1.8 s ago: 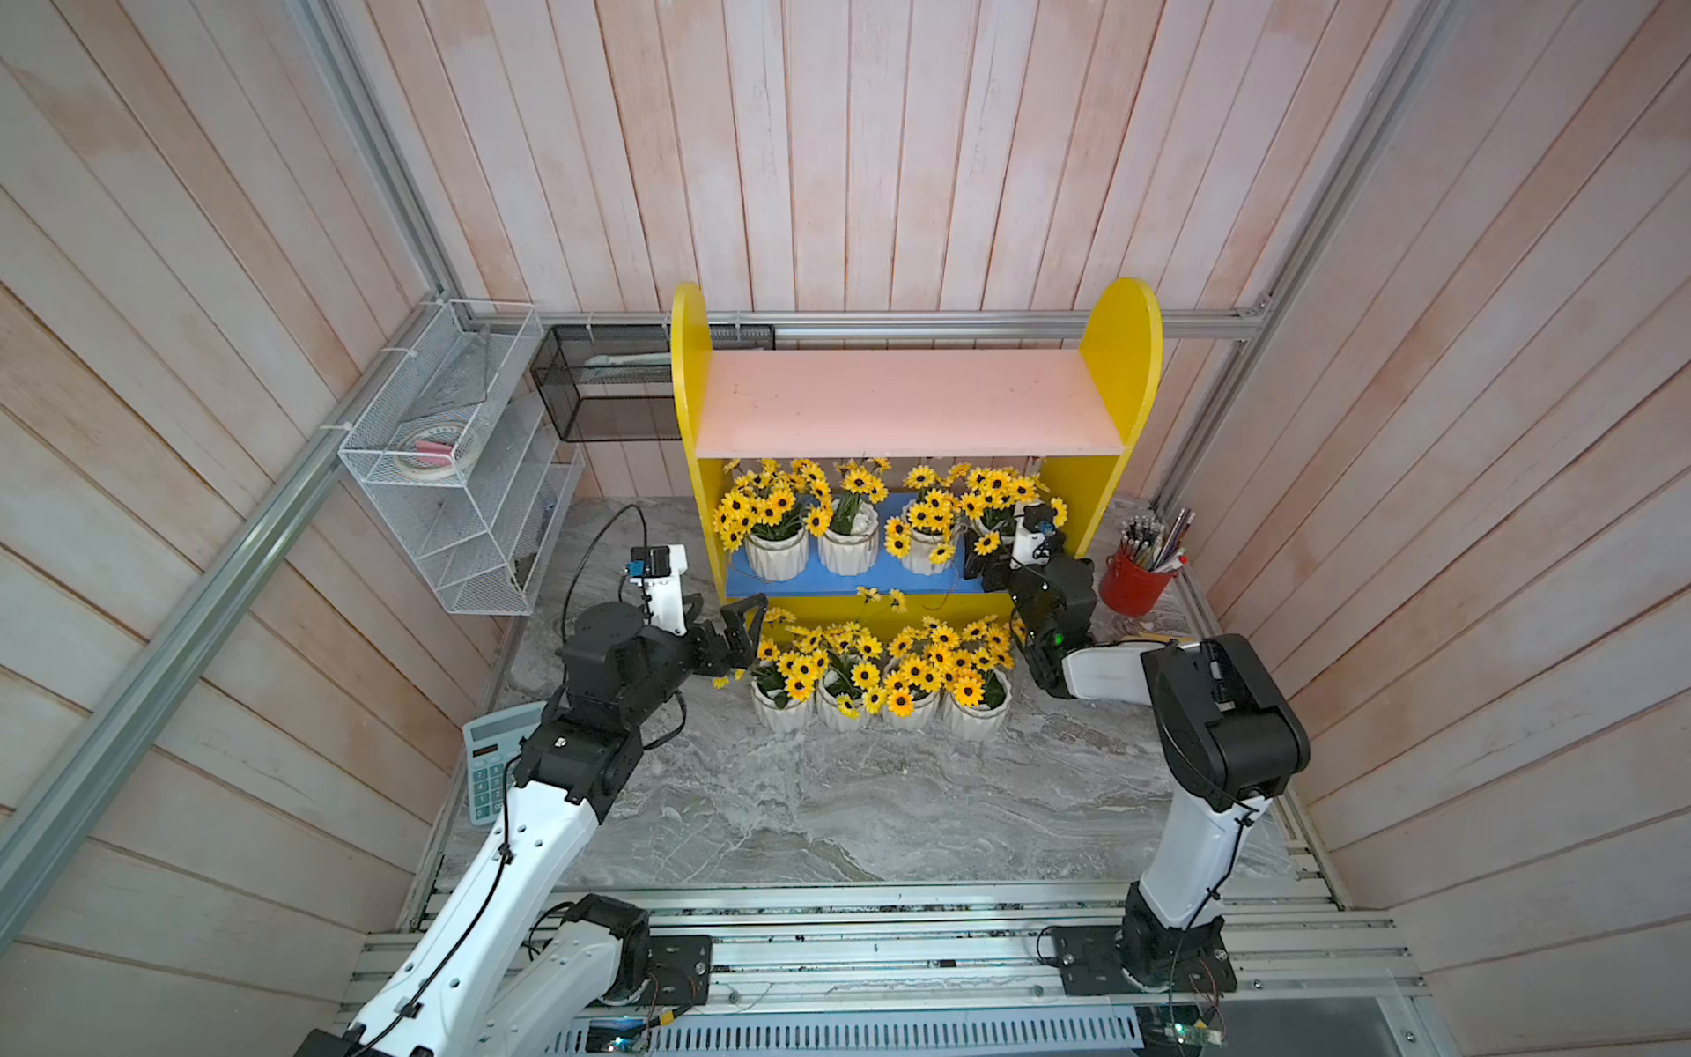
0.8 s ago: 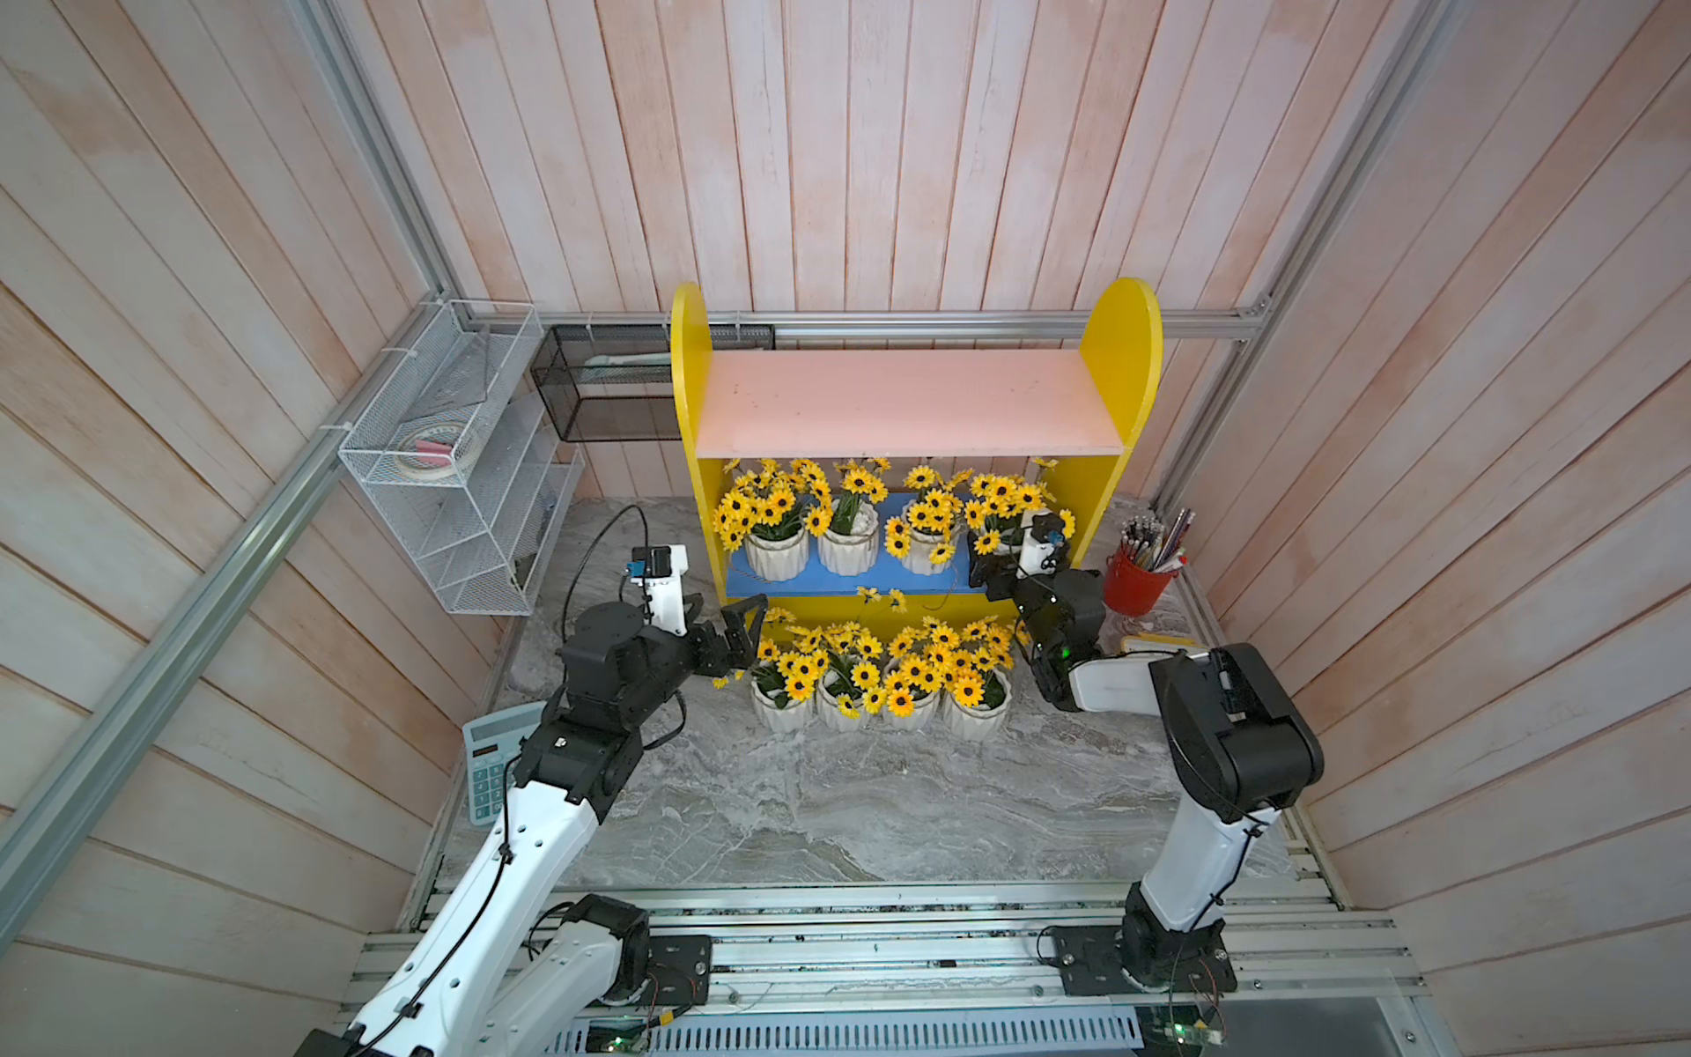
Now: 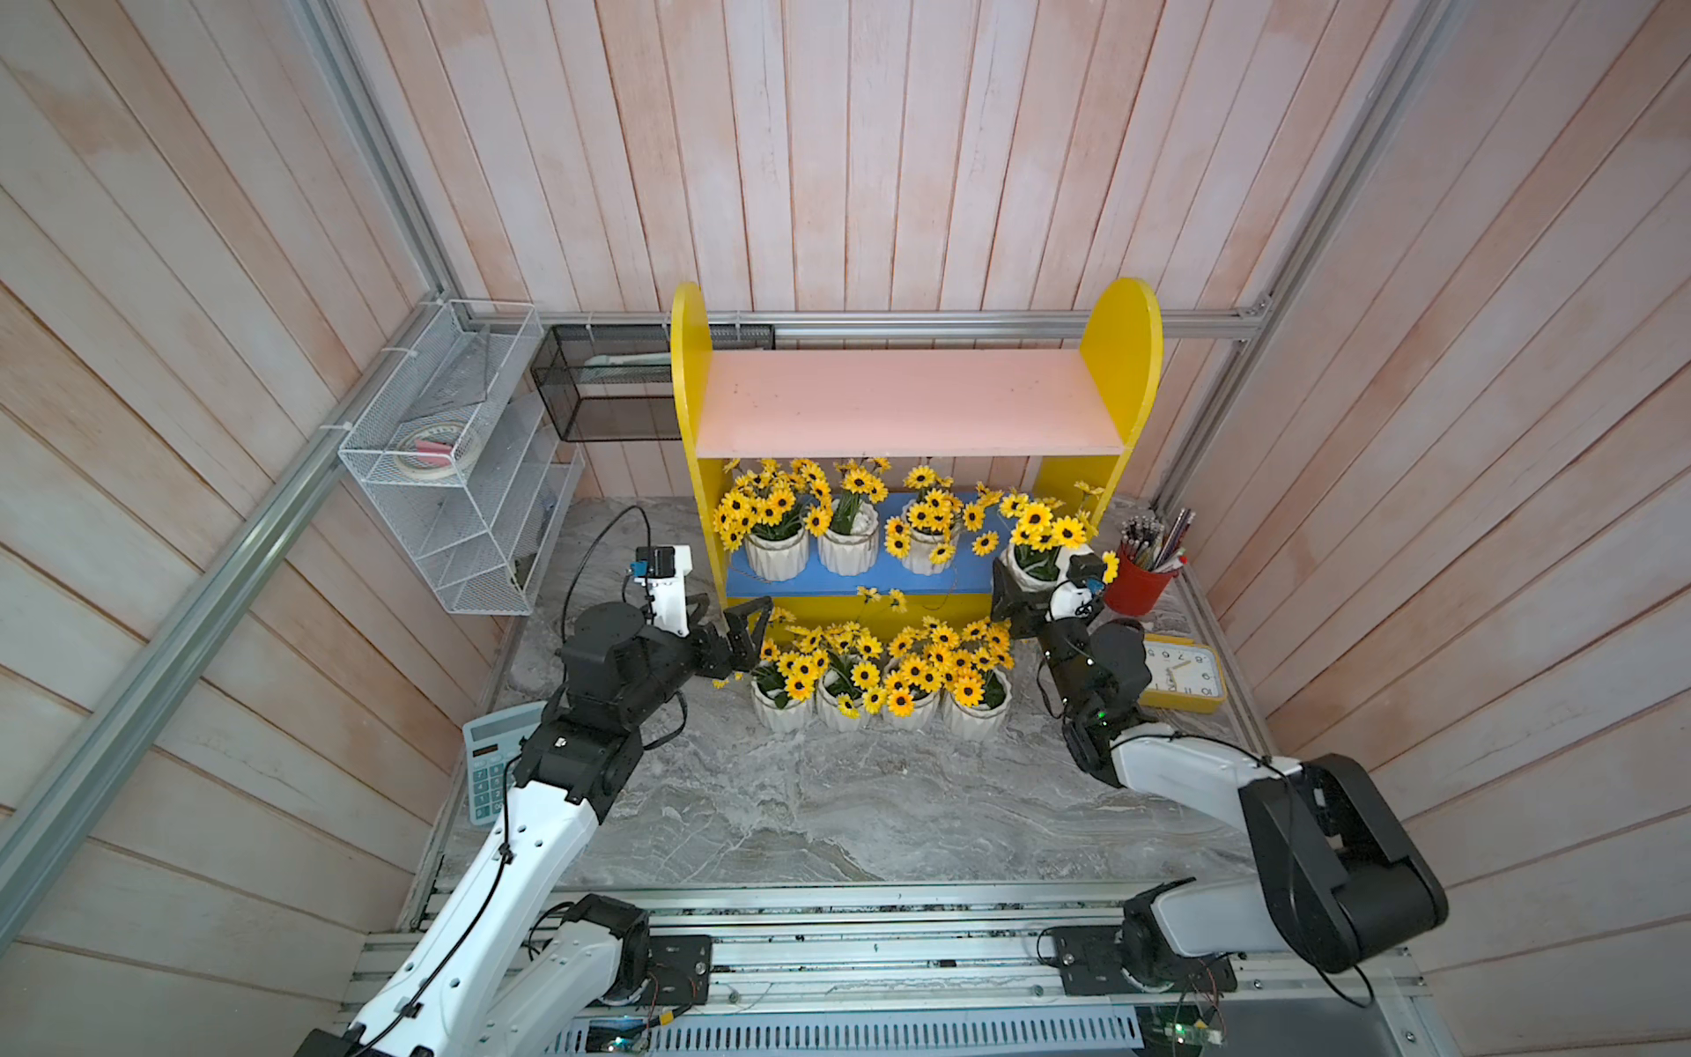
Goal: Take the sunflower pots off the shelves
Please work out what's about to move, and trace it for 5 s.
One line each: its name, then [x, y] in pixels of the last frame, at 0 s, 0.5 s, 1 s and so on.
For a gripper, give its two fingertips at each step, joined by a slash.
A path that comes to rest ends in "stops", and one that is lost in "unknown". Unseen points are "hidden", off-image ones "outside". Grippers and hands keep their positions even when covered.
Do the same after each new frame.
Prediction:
sunflower pot: [1044, 547] [988, 610] [845, 758] [785, 766] stops
robot's left gripper: [710, 598]/[770, 603] [693, 595]/[757, 597] [642, 599]/[712, 587] [642, 600]/[712, 589] [646, 600]/[716, 590] [651, 600]/[720, 591] [657, 600]/[725, 592] [673, 592]/[739, 591] [766, 543]/[826, 560] [758, 560]/[819, 585] [766, 560]/[826, 582]
robot's right gripper: [995, 560]/[1058, 553] [940, 624]/[1005, 596] [819, 782]/[862, 727] [765, 798]/[804, 743] [751, 792]/[790, 739] [754, 797]/[794, 741] [772, 811]/[811, 752] [790, 804]/[833, 746] [854, 708]/[904, 667] [1002, 586]/[1053, 575] [1010, 565]/[1025, 562]

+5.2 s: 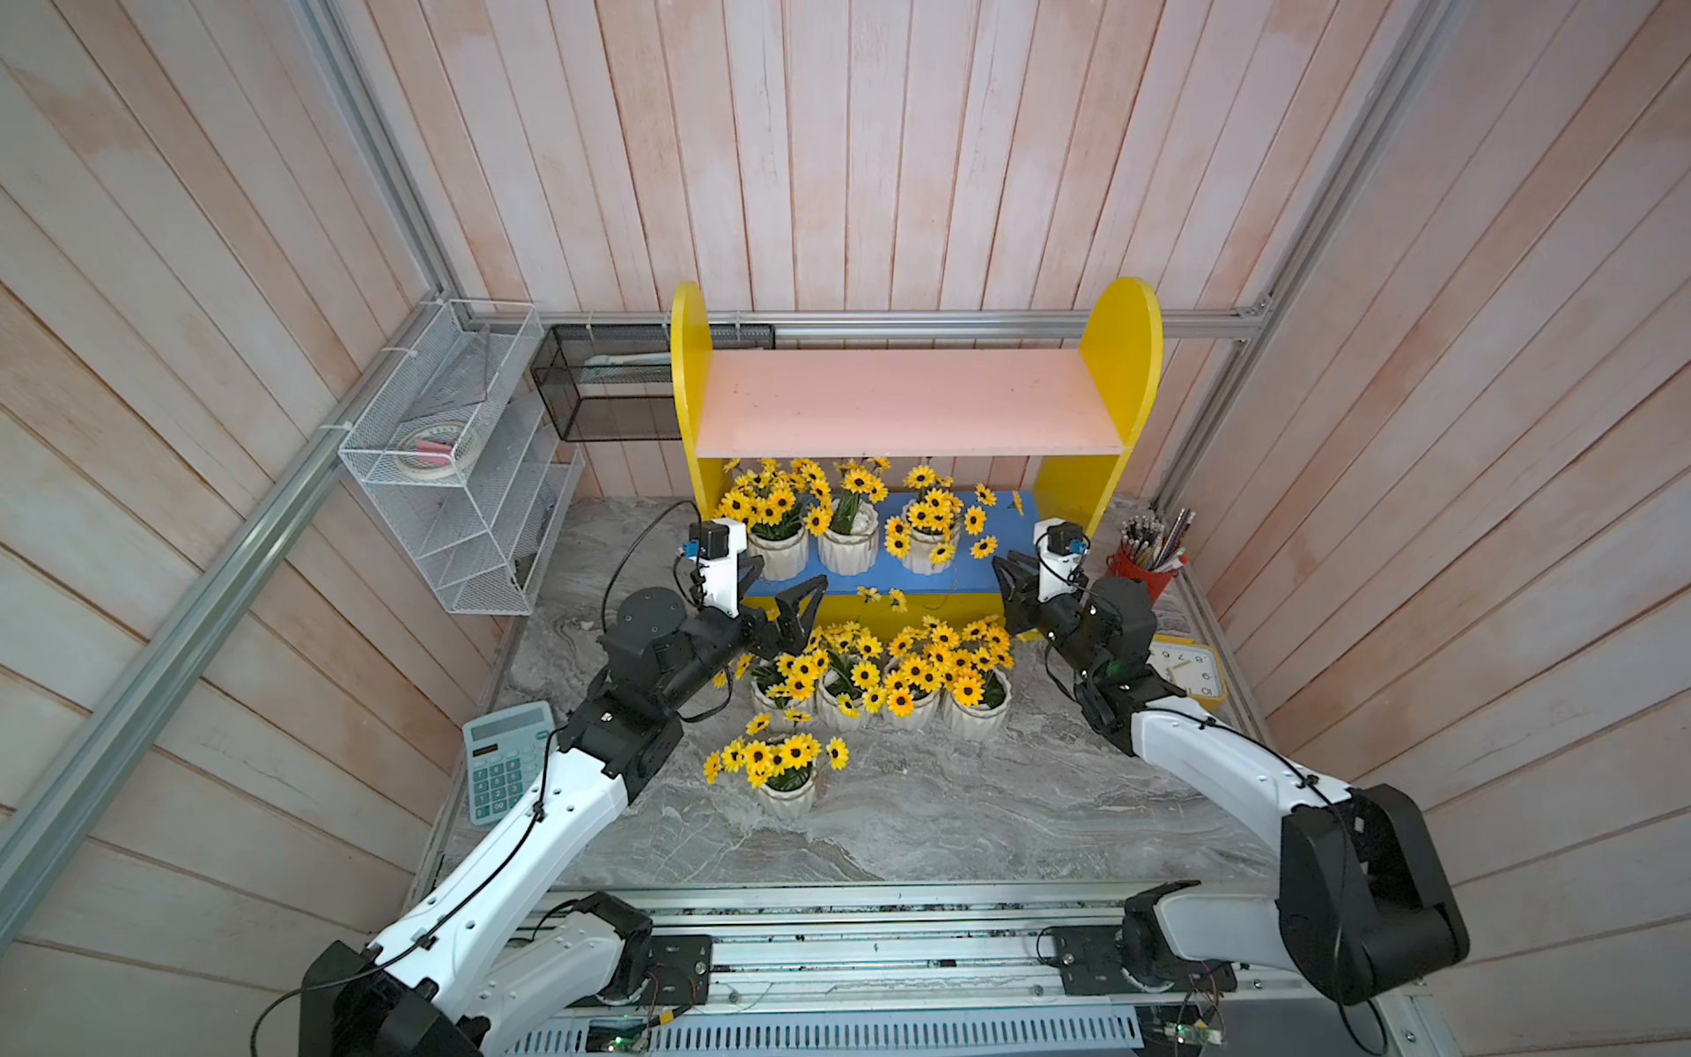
sunflower pot: [930, 528] [930, 528] [930, 528] [930, 528] [931, 528] [934, 526] [939, 526] [960, 526] [984, 547] [989, 584] [930, 740]
robot's right gripper: [993, 560]/[1007, 555] [963, 568]/[989, 558] [918, 568]/[963, 546] [912, 552]/[966, 525] [903, 538]/[956, 510] [896, 531]/[947, 503] [898, 529]/[945, 503] [923, 528]/[976, 503] [944, 553]/[1004, 526] [957, 574]/[1021, 543] [891, 767]/[938, 711]

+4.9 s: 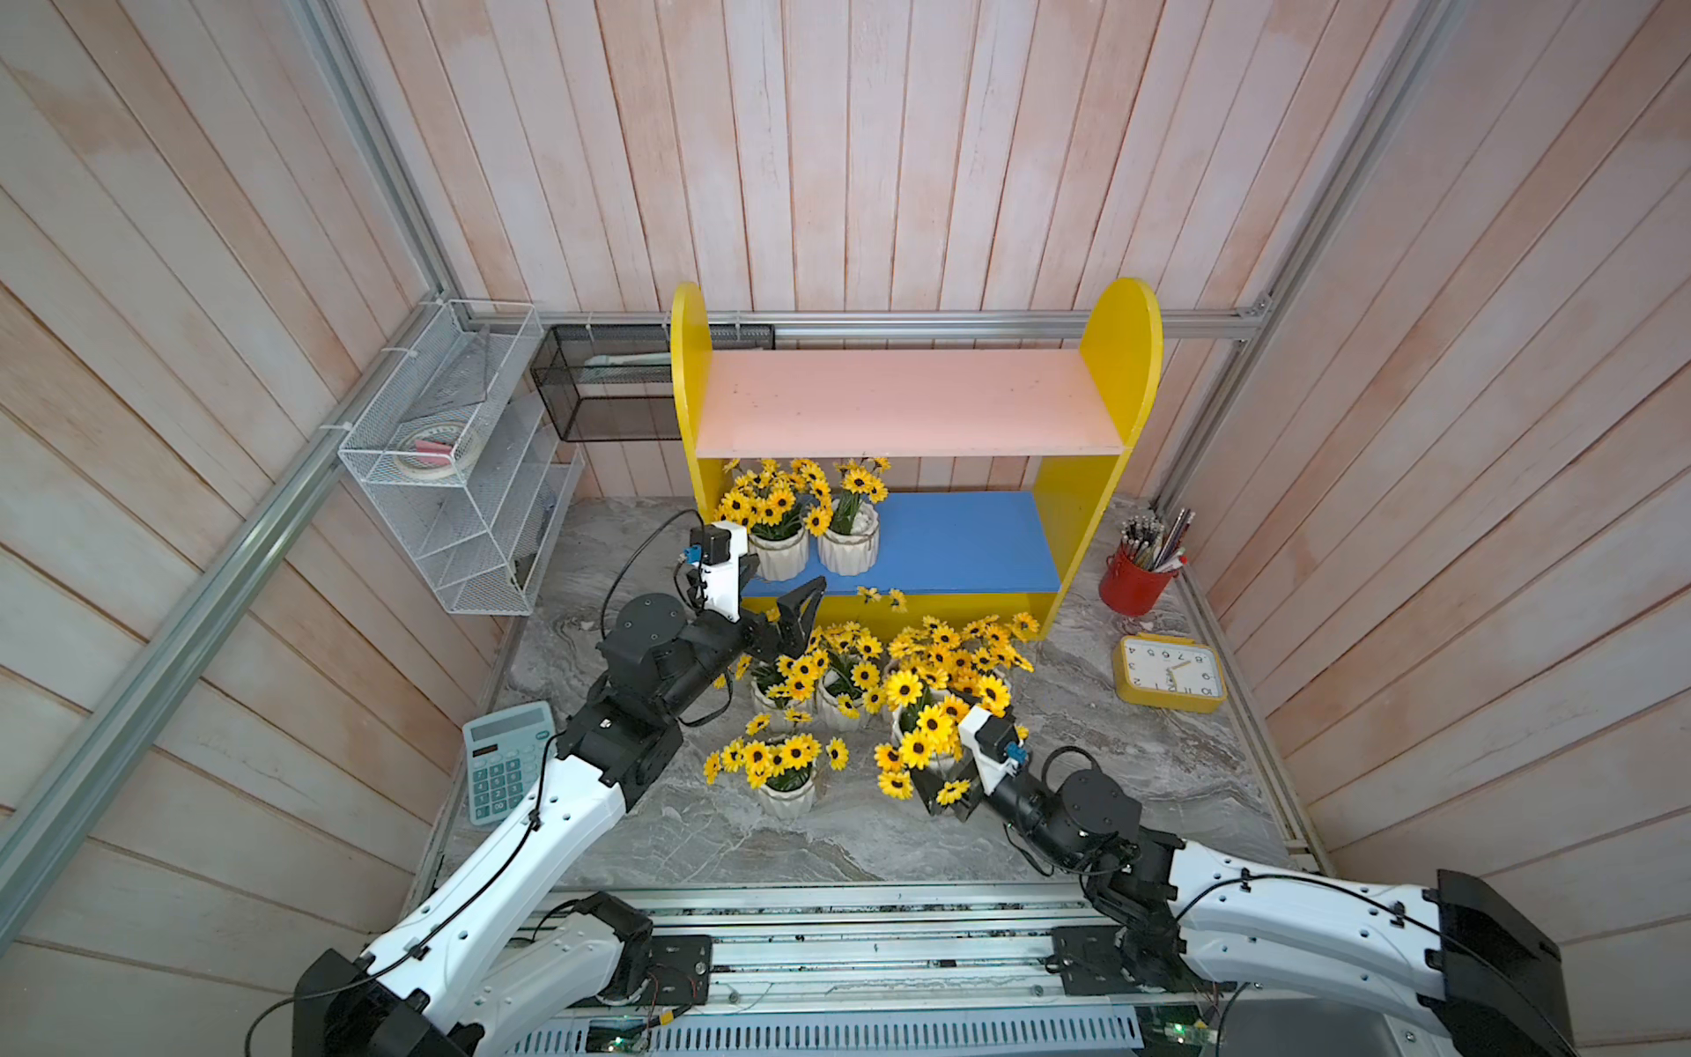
sunflower pot: [935, 735] [896, 777] [856, 769] [853, 768] [851, 766] [839, 771] stops
robot's left gripper: [760, 558]/[823, 582] [756, 558]/[820, 582] [752, 558]/[818, 583] [752, 558]/[818, 583] [752, 558]/[818, 583] [746, 558]/[811, 580] [745, 569]/[809, 589] [776, 604]/[843, 621] [815, 581]/[882, 598] [816, 552]/[882, 559] [824, 541]/[887, 547]
robot's right gripper: [896, 746]/[946, 691] [872, 797]/[917, 747] [831, 780]/[879, 737] [827, 782]/[878, 738] [825, 780]/[877, 738] [819, 797]/[869, 753] [835, 813]/[883, 766] [880, 810]/[930, 763] [1007, 673]/[1067, 671] [1013, 658]/[1077, 657] [1012, 657]/[1073, 655]

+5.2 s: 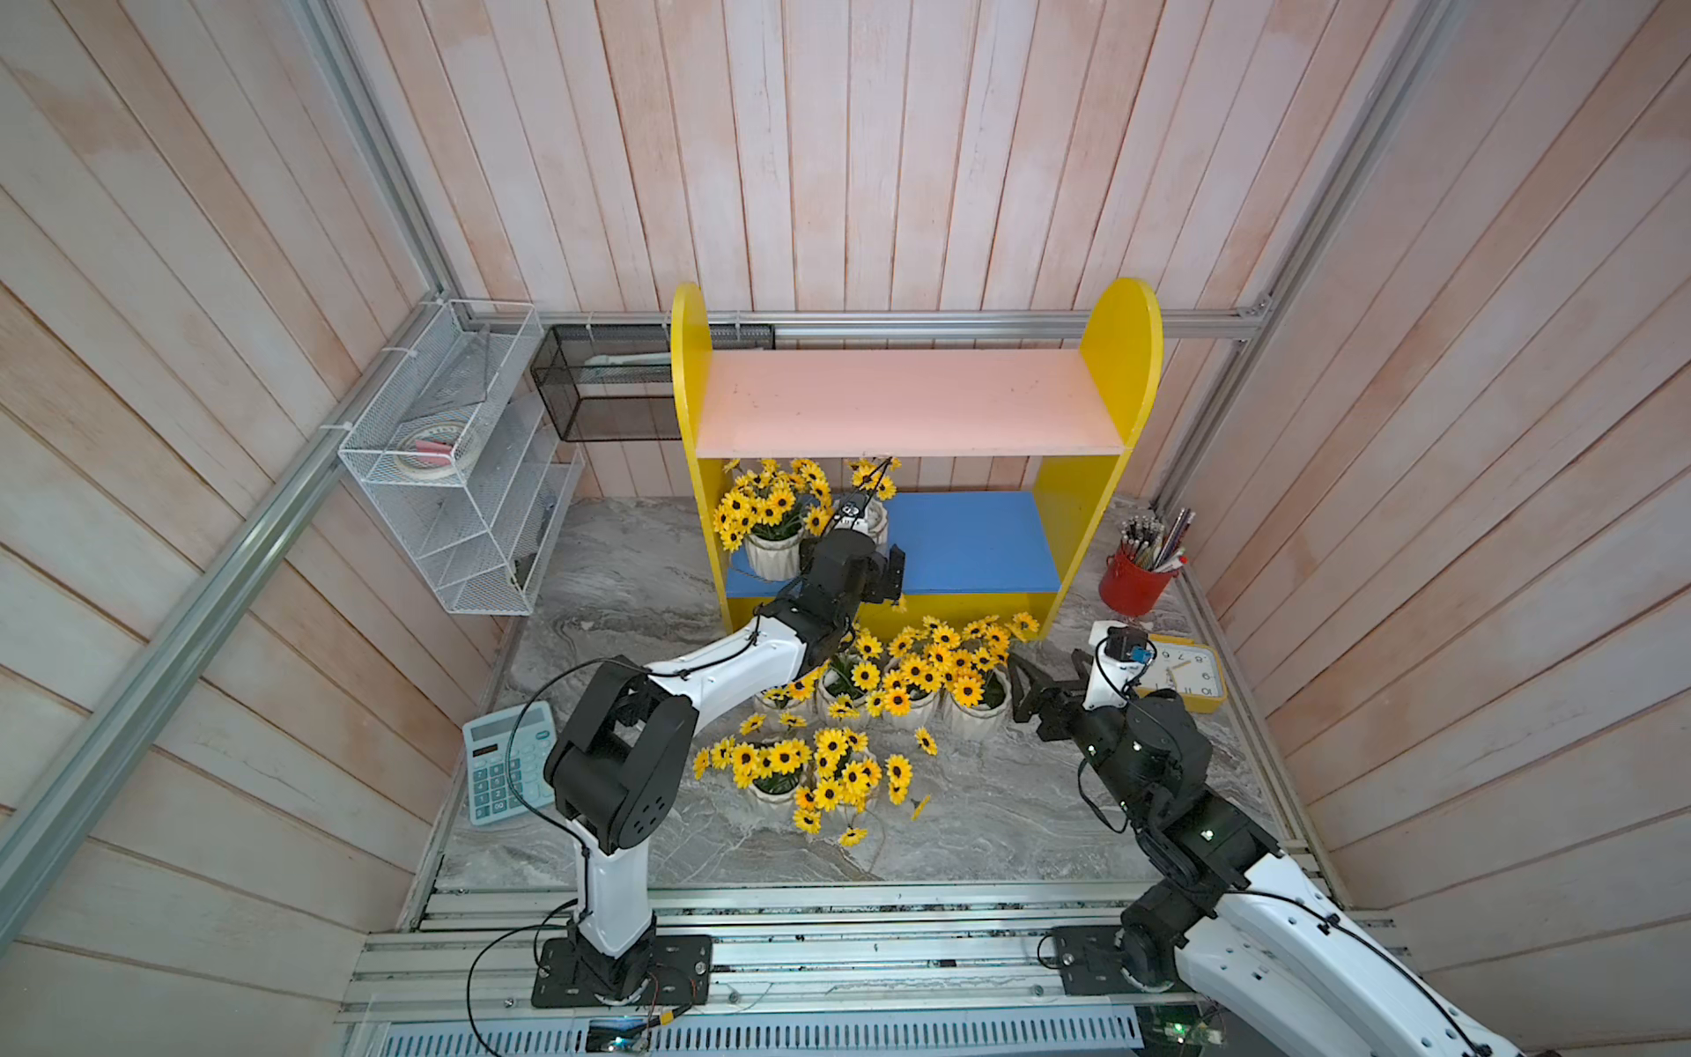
sunflower pot: [861, 515] [879, 513] [890, 513] [893, 508] [895, 505] [896, 505] [913, 514] [941, 521] [971, 584] [1001, 719] [1025, 756]
robot's left gripper: [833, 541]/[895, 550] [853, 540]/[914, 555] [857, 531]/[915, 552] [859, 515]/[918, 534] [866, 497]/[924, 515] [870, 498]/[923, 516] [893, 518]/[945, 543] [903, 504]/[958, 535] [948, 568]/[1008, 615] [974, 699]/[1037, 750] [999, 732]/[1058, 781]
robot's right gripper: [1012, 655]/[1073, 653] [1015, 655]/[1075, 653] [1013, 657]/[1073, 655] [1014, 655]/[1073, 652] [1016, 655]/[1074, 653] [1020, 653]/[1078, 652] [1022, 653]/[1078, 652] [1034, 642]/[1092, 645] [1123, 587]/[1179, 610] [1146, 585]/[1198, 613] [1149, 585]/[1201, 612]

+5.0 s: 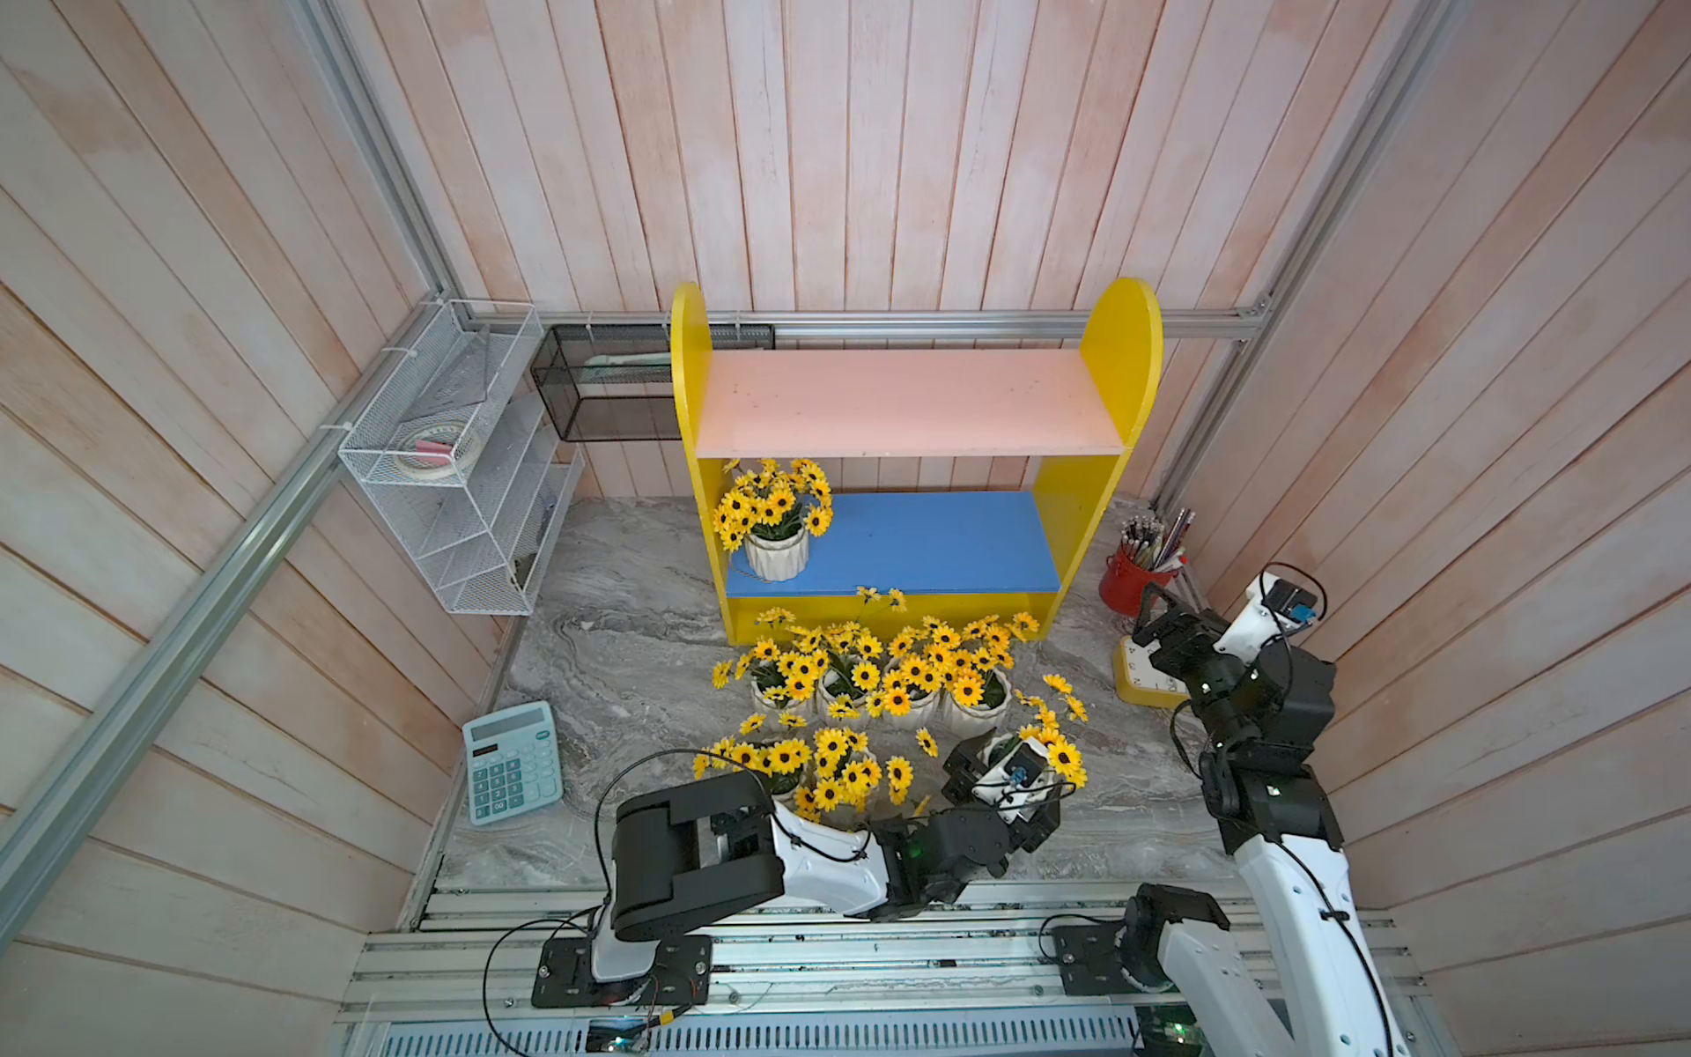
sunflower pot: [1025, 756] [1033, 766] [1020, 764] [1014, 767] [1012, 769] [1012, 769] [1011, 769] [1010, 769] [972, 773] [935, 774] [930, 774]
robot's left gripper: [999, 733]/[1058, 781] [1008, 748]/[1065, 792] [997, 746]/[1054, 786] [993, 737]/[1057, 780] [987, 720]/[1057, 764] [911, 618]/[995, 650] [790, 617]/[868, 634] stops
robot's right gripper: [1149, 585]/[1201, 612] [1146, 585]/[1198, 611] [1146, 585]/[1198, 611] [1142, 586]/[1195, 612] [1135, 591]/[1190, 618] [1129, 624]/[1153, 638] [1101, 715]/[1107, 719] [1041, 775]/[1050, 783] [1005, 789]/[1011, 796] [960, 767]/[965, 773] [963, 752]/[970, 761]

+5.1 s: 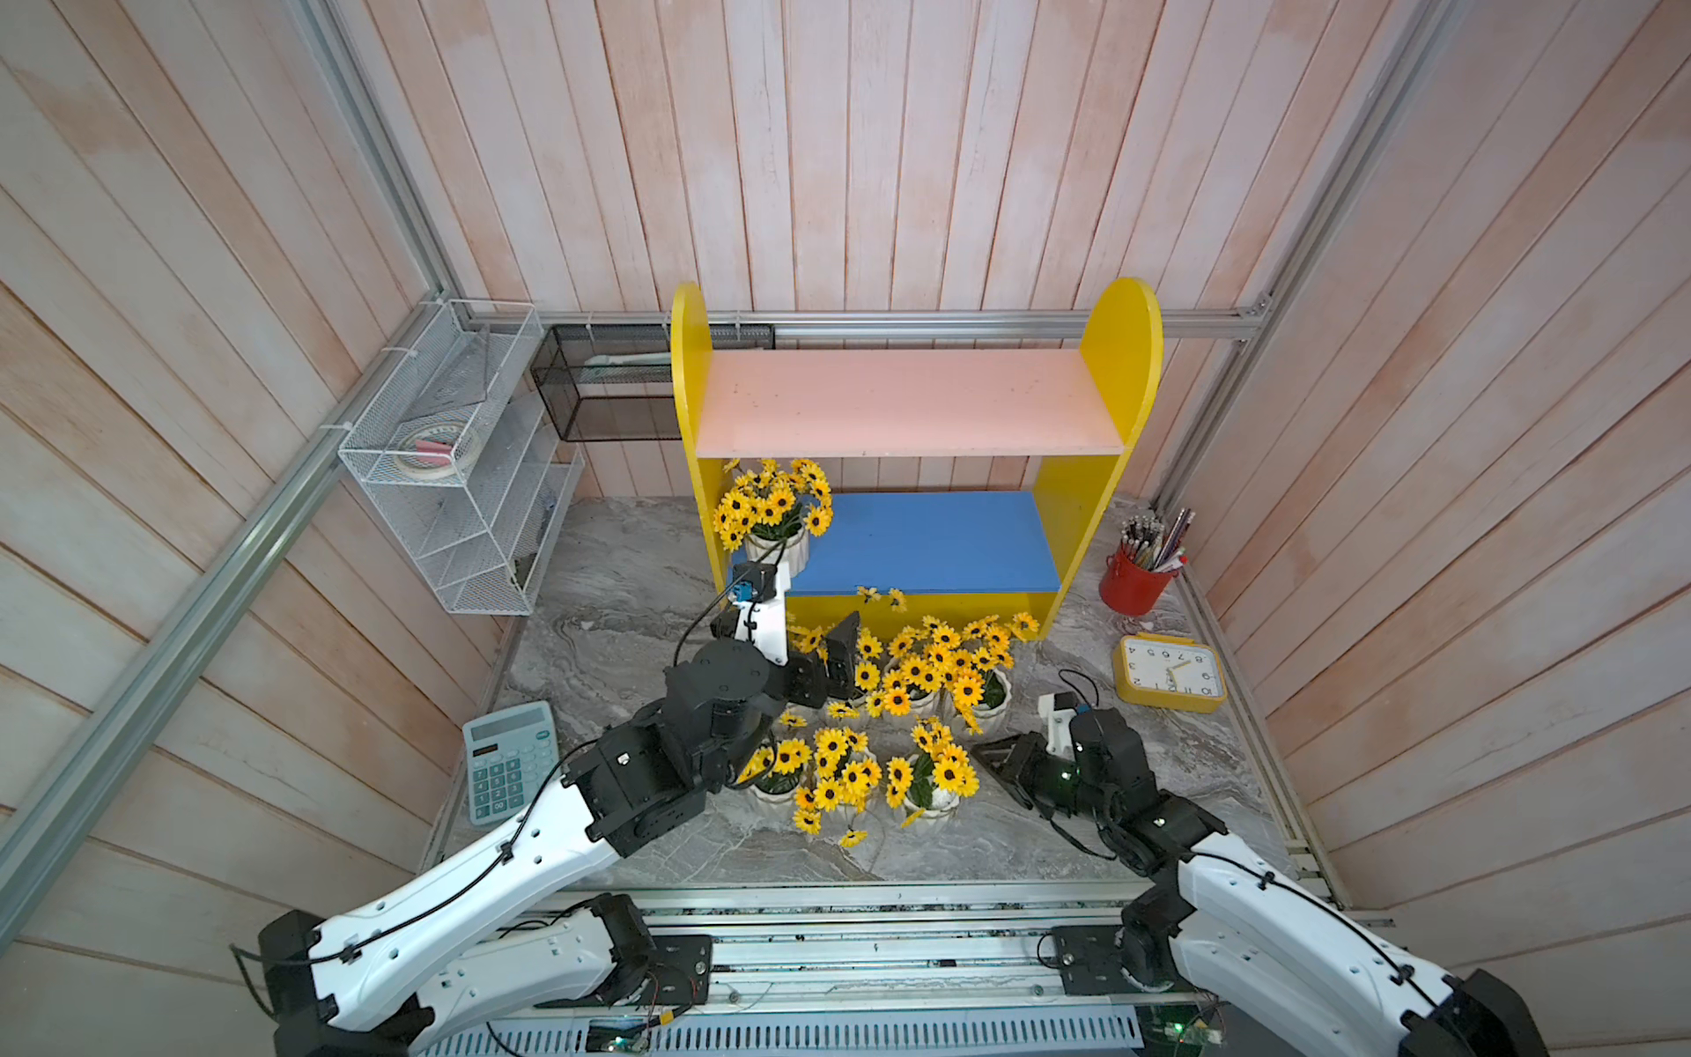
robot's left gripper: [777, 603]/[855, 617] [741, 592]/[813, 595] [755, 572]/[821, 577] [750, 550]/[814, 552] [772, 540]/[834, 548] stops
robot's right gripper: [975, 749]/[983, 759] [1051, 679]/[1081, 702] [1057, 660]/[1094, 680] stops

